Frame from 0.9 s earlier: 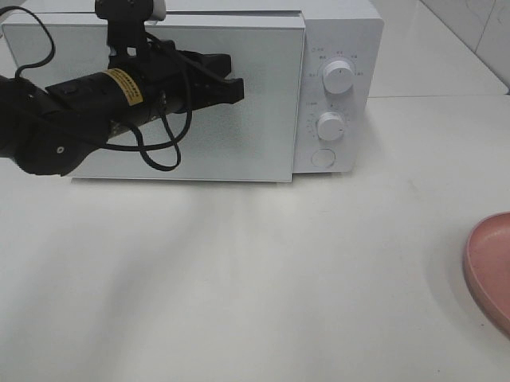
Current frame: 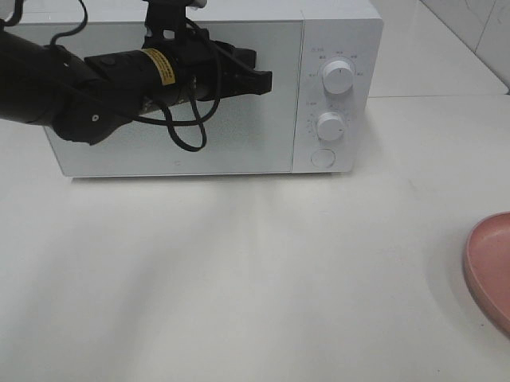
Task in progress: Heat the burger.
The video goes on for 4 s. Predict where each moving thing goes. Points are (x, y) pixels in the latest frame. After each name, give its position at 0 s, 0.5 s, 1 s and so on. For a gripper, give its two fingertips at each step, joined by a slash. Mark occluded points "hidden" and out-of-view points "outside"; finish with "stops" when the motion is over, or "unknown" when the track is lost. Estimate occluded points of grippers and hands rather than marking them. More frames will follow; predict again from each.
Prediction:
black robot gripper: (269, 82)/(255, 59) (279, 152)/(268, 125) (218, 226)/(230, 188) outside outside outside outside outside outside

